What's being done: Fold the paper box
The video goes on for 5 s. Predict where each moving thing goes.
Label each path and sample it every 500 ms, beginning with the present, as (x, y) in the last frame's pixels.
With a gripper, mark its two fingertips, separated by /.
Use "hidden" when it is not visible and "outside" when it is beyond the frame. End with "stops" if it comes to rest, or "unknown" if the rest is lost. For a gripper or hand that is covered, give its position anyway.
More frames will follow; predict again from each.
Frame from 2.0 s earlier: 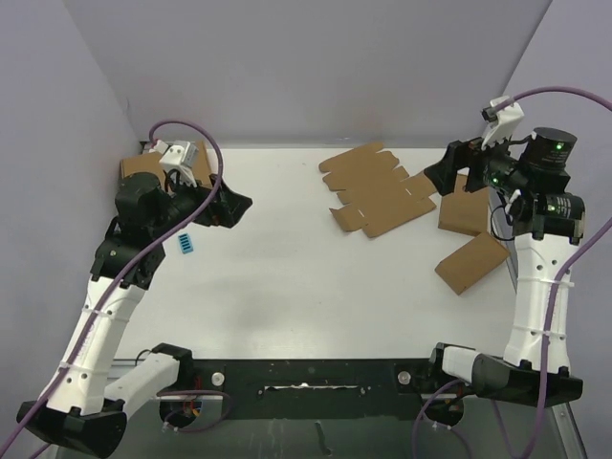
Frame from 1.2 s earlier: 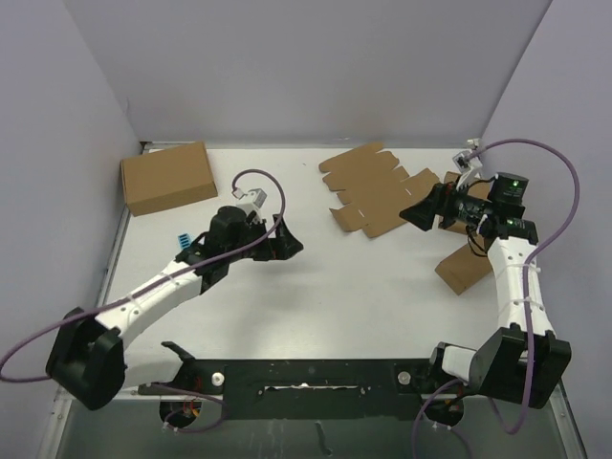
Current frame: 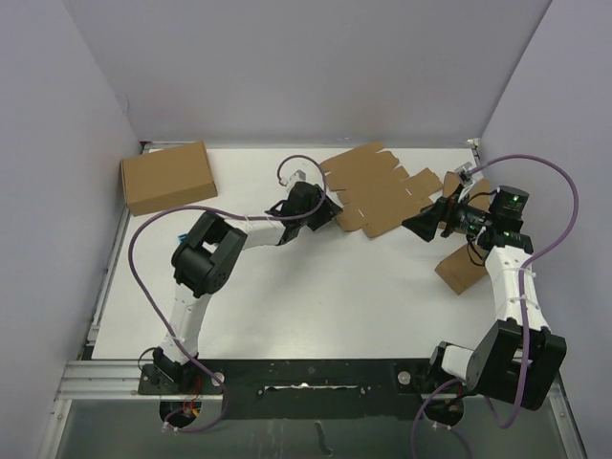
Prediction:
flat brown cardboard box blank: (376, 190) (341, 210) (306, 230) (295, 236) (301, 241) (307, 246) (313, 251) (319, 259) (320, 258) (326, 246) (324, 269)
robot's left gripper: (330, 217)/(340, 210) (319, 226)/(320, 226) (229, 236)/(252, 233) (229, 251)/(253, 246) (229, 262)/(251, 255) (232, 269)/(252, 260) (241, 279)/(259, 269) (244, 274)/(264, 265) (241, 261)/(258, 257) (273, 231)/(274, 231) (290, 225)/(291, 226)
robot's right gripper: (404, 221)/(422, 210) (404, 221)/(422, 210) (401, 222)/(420, 210) (371, 239)/(387, 233) (361, 237)/(371, 237) (355, 241)/(359, 242) (374, 260)/(375, 261) (388, 255)/(396, 258) (381, 228)/(389, 205) (376, 235)/(384, 220) (392, 233)/(407, 225)

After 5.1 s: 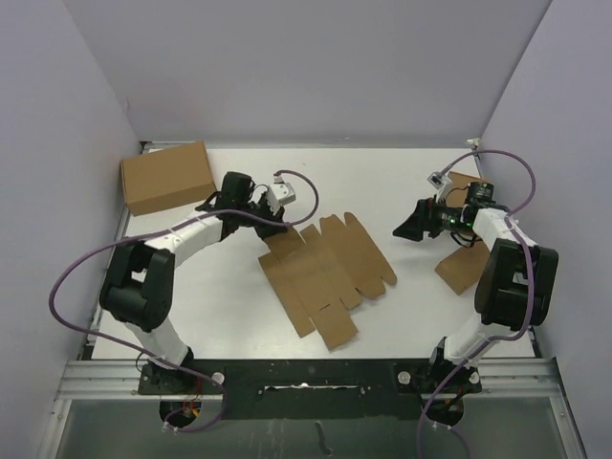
flat brown cardboard box blank: (323, 274) (331, 255) (330, 252) (330, 248) (333, 247) (339, 249) (336, 247) (331, 241) (331, 220) (331, 202) (331, 198)
robot's left gripper: (287, 228)/(288, 230) (287, 211)/(288, 213) (285, 208)/(286, 210) (277, 205)/(278, 207) (251, 192)/(264, 204) (231, 226)/(246, 226) (246, 257)/(258, 251) (237, 221)/(246, 220) (285, 233)/(298, 237) (308, 222)/(327, 225) (316, 205)/(334, 212)
robot's right gripper: (393, 233)/(406, 227) (381, 236)/(388, 232) (371, 241)/(372, 237) (372, 237)/(372, 236) (383, 232)/(383, 232) (382, 237)/(383, 236) (381, 233)/(382, 232) (380, 232)/(380, 230) (377, 211)/(377, 210) (369, 211)/(369, 210) (364, 211)/(364, 210)

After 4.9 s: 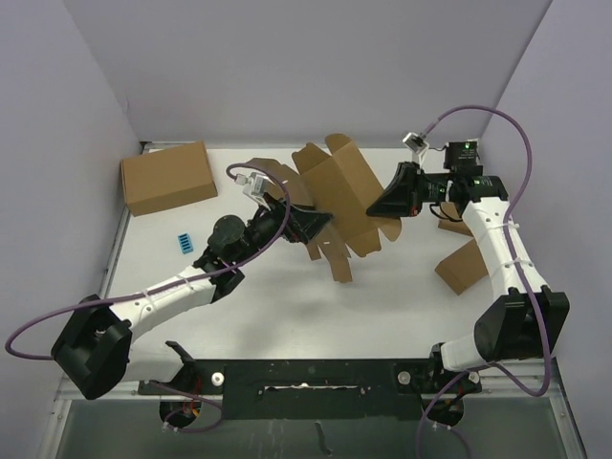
robot's left gripper: (314, 207)/(332, 213) (324, 198)/(337, 206) (331, 201)/(332, 201) (332, 201)/(333, 202) (332, 201)/(334, 202) (260, 214)/(278, 223) (248, 255)/(264, 252) (264, 249)/(278, 247) (269, 231)/(280, 230) (279, 220)/(283, 220) (296, 221)/(296, 221)

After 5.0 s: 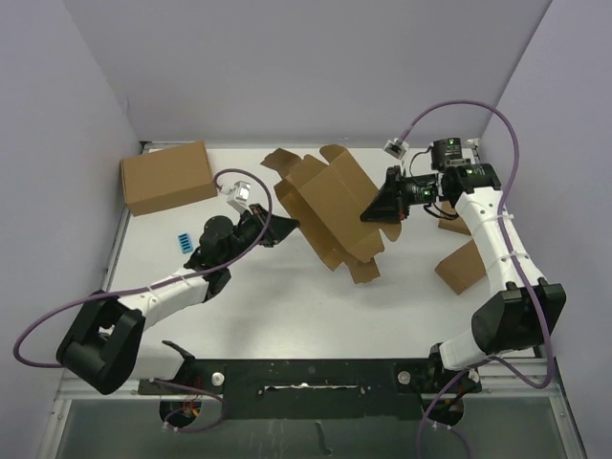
flat brown cardboard box blank: (332, 210) (326, 226) (337, 222) (341, 217) (333, 218) (324, 219) (319, 221) (318, 223) (318, 225) (321, 220) (325, 208)
robot's left gripper: (297, 221)/(298, 221) (296, 238)/(297, 238) (282, 258)/(287, 257) (242, 235)/(260, 237) (237, 171)/(246, 178) (263, 163)/(264, 177) (278, 182)/(276, 197) (283, 190)/(279, 208) (294, 199)/(290, 211) (291, 193)/(289, 204) (205, 188)/(224, 200)
robot's right gripper: (361, 217)/(361, 216) (352, 229)/(353, 228) (375, 222)/(376, 220) (379, 220)/(379, 218) (381, 215)/(381, 213) (381, 210)/(381, 207) (377, 212)/(377, 209) (377, 212)/(377, 209) (375, 213)/(375, 210) (374, 214)/(374, 211) (382, 200)/(383, 198)

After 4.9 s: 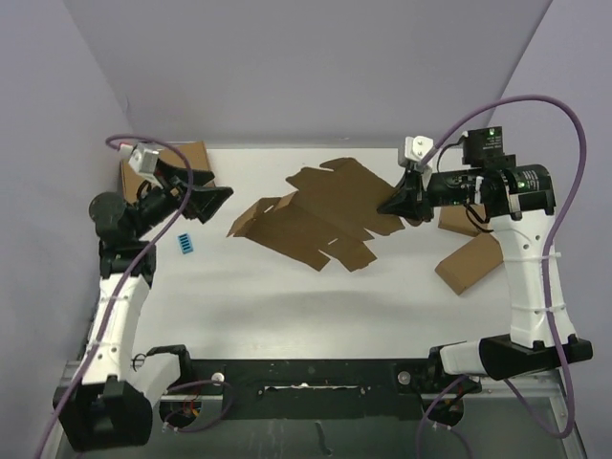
flat brown cardboard box blank: (324, 213) (327, 193) (329, 172) (328, 164) (329, 164) (329, 167) (330, 172) stops
robot's left gripper: (214, 172)/(232, 187) (225, 239)/(235, 239) (275, 242)/(287, 257) (336, 238)/(357, 274) (322, 208)/(351, 235) (322, 202)/(350, 226) (227, 183)/(257, 198) (217, 204)/(224, 197) (232, 173)/(246, 180) (247, 154)/(257, 164) (251, 153)/(254, 157)
robot's right gripper: (378, 208)/(378, 205) (380, 184)/(380, 182) (376, 175)/(376, 174) (374, 176)/(374, 176) (373, 176)/(373, 175) (373, 176)/(373, 175) (375, 184)/(375, 183) stops

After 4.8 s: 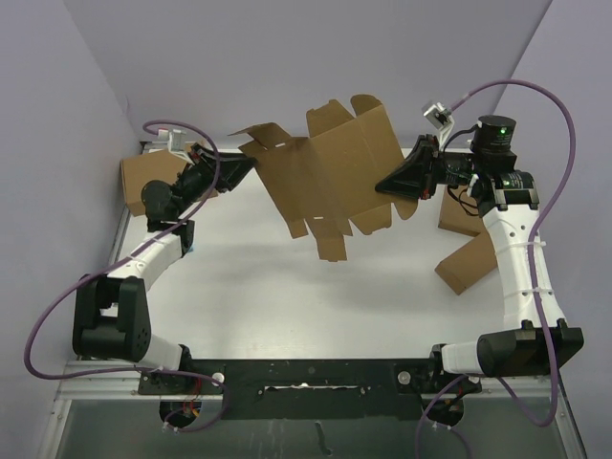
flat brown cardboard box blank: (328, 173) (327, 173) (326, 172) (325, 169) (324, 160) (323, 161) (321, 168) (326, 176) stops
robot's left gripper: (251, 154)/(255, 158) (251, 151)/(253, 153) (248, 153)/(249, 153) (242, 161)/(246, 163) (240, 175)/(243, 175) (269, 180)/(272, 185) (275, 182)/(277, 194) (275, 183)/(276, 201) (287, 190)/(287, 210) stops
robot's right gripper: (376, 185)/(376, 184) (376, 185)/(376, 184) (376, 184)/(376, 183) (377, 181)/(377, 180) (379, 171)/(379, 169) (381, 171)/(380, 169) (381, 173)/(382, 172) (379, 179)/(380, 178) stops

